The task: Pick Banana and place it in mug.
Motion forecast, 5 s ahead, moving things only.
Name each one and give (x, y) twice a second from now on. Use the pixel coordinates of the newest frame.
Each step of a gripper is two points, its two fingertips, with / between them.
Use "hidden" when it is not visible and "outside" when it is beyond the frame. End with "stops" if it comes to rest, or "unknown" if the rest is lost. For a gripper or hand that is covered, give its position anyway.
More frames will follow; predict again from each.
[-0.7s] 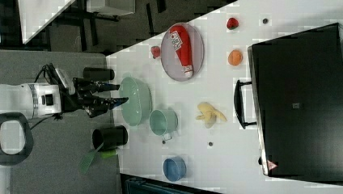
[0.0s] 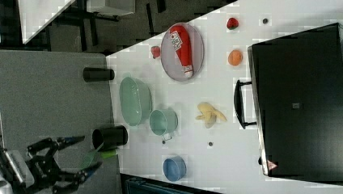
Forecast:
yellow peeled toy banana: (210, 114) (210, 114) (210, 114) (210, 114) (211, 114) (199, 113) (163, 114) (118, 116) (125, 125) (133, 131) (149, 127)
black robot gripper: (101, 163)/(85, 138) (159, 143)/(143, 127) (198, 128)/(183, 119) (208, 123)/(195, 118) (218, 119)/(206, 116) (206, 118)/(196, 116) (170, 121)/(162, 118) (125, 126)/(118, 122) (130, 133)/(122, 128) (136, 138)/(128, 131) (147, 134)/(137, 125)

